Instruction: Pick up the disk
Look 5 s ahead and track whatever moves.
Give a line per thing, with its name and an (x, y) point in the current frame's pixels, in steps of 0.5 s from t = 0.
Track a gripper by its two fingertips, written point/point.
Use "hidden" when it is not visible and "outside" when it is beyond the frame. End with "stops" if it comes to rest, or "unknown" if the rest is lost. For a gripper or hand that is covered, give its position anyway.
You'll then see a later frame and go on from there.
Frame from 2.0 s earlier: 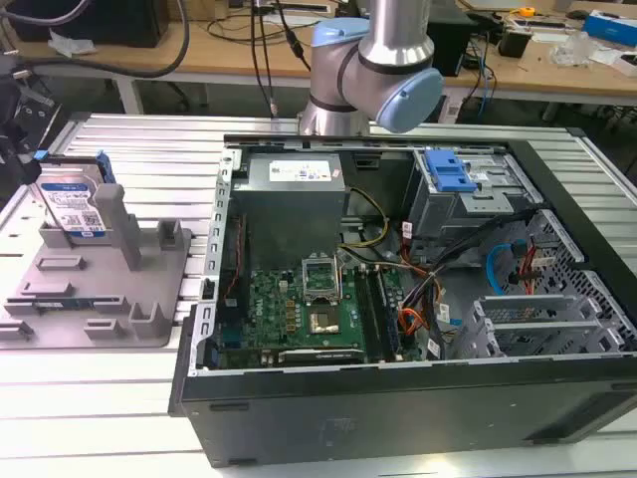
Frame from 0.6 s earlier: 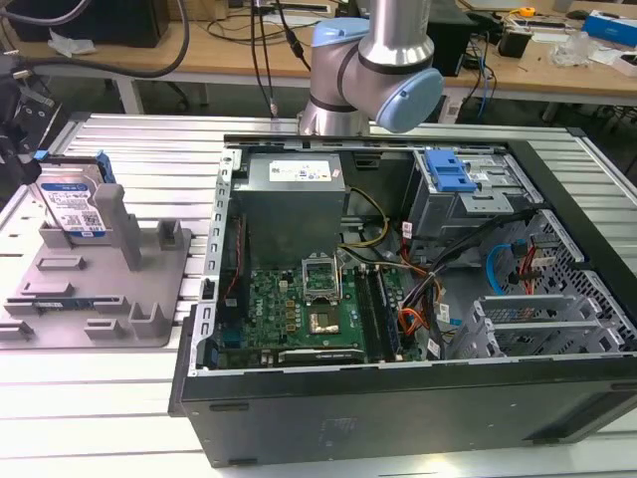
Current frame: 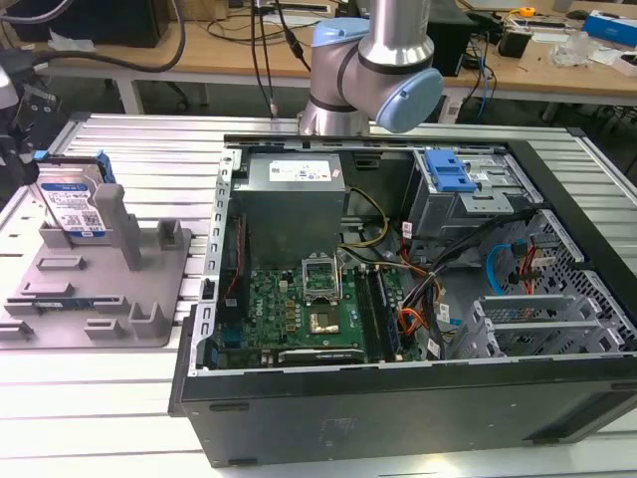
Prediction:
black robot gripper: (31, 182)/(0, 189) (32, 183)/(0, 191) (36, 182)/(0, 192) (48, 179)/(0, 193) (53, 177)/(1, 194) (54, 177)/(2, 197) (52, 177)/(5, 199) (51, 177)/(9, 202) (49, 177)/(11, 204) stops

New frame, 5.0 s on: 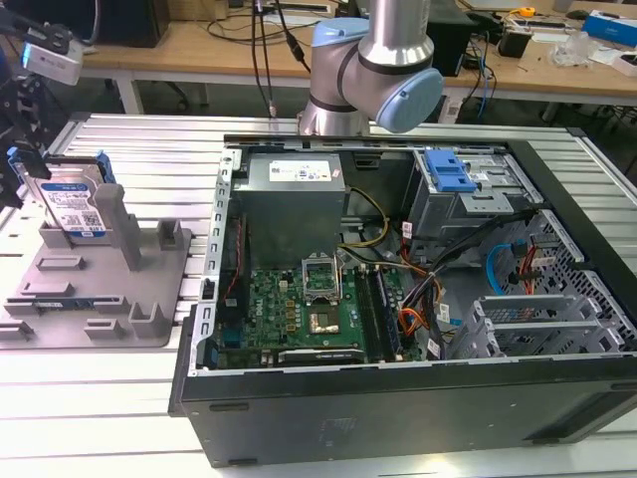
black robot gripper: (44, 178)/(15, 206) (41, 179)/(18, 207) (40, 180)/(20, 208) (40, 180)/(21, 208) (40, 177)/(21, 205) (39, 166)/(22, 192) (38, 156)/(21, 181) (36, 148)/(19, 171) (35, 141)/(18, 163) (36, 144)/(20, 165) (38, 147)/(22, 169)

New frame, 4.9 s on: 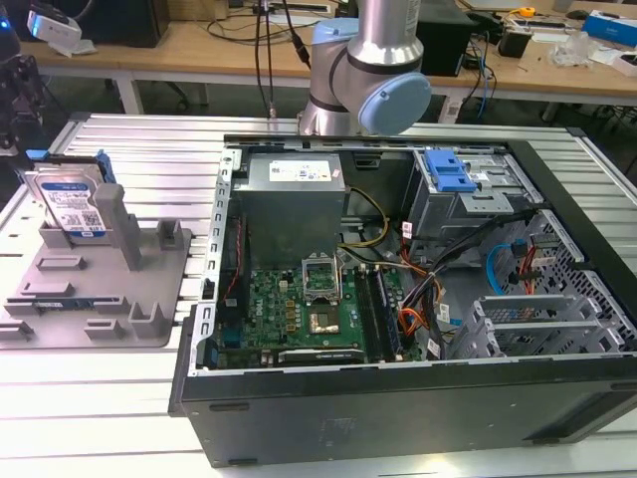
black robot gripper: (38, 146)/(22, 168) (40, 148)/(24, 170) (41, 150)/(25, 172) (43, 152)/(27, 174) (44, 154)/(28, 176) (45, 157)/(29, 178) (46, 159)/(30, 181) (48, 162)/(32, 184) stops

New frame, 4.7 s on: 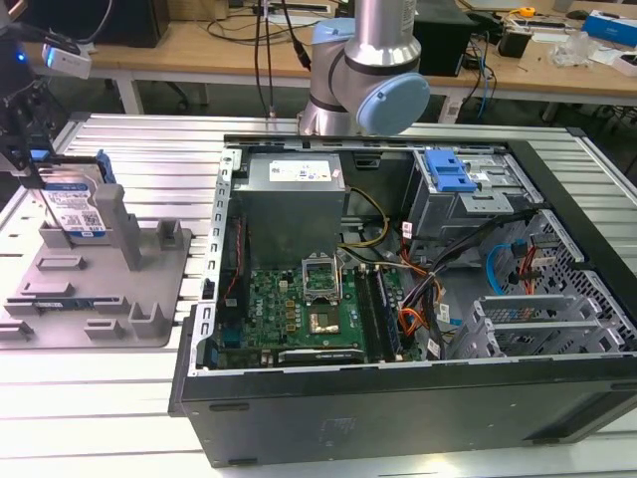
hard drive in blue caddy: (76, 200) (76, 200) (76, 200) (76, 200) (76, 200) (76, 200) (76, 200) (76, 200) (70, 190) (63, 178) (53, 160)
black robot gripper: (50, 165)/(35, 187) (50, 166)/(35, 187) (49, 166)/(36, 187) (49, 167)/(36, 187) (48, 168)/(37, 187) (47, 172)/(38, 186) (46, 173)/(39, 186) (46, 173)/(39, 186) (40, 162)/(32, 174) (33, 148)/(25, 160) (22, 128)/(14, 140)

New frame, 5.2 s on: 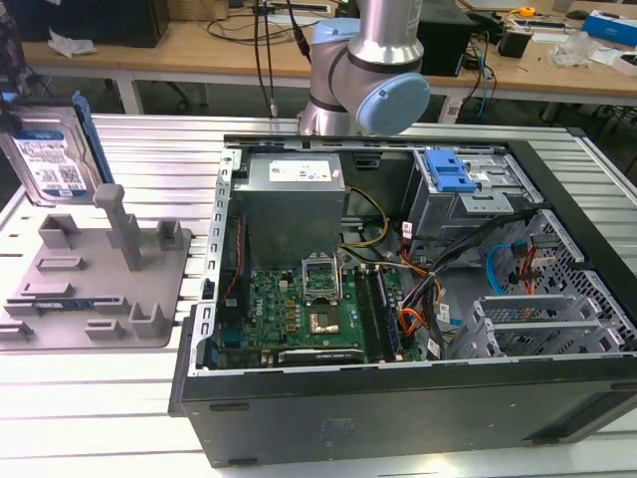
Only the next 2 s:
hard drive in blue caddy: (49, 152) (36, 129) (25, 108) (17, 91) (8, 73)
black robot gripper: (18, 119)/(10, 131) (7, 94)/(4, 105) (0, 70)/(0, 81) (0, 49)/(0, 60) (0, 28)/(0, 39)

